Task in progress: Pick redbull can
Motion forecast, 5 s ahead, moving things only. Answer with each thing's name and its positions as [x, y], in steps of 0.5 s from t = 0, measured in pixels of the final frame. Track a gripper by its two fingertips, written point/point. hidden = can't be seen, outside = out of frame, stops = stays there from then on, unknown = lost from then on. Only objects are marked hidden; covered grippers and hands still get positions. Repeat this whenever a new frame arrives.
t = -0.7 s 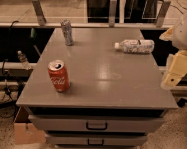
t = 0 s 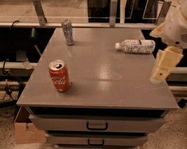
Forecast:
robot gripper: [155, 81]/[151, 34] [132, 68]/[131, 25] [110, 54]/[110, 16] [103, 51]/[106, 15] [96, 48]/[103, 14] [85, 40]/[96, 11] [75, 37]/[88, 13] [67, 36]/[80, 17] [62, 36]/[74, 22] [62, 34]/[68, 26] [61, 32]/[65, 27]

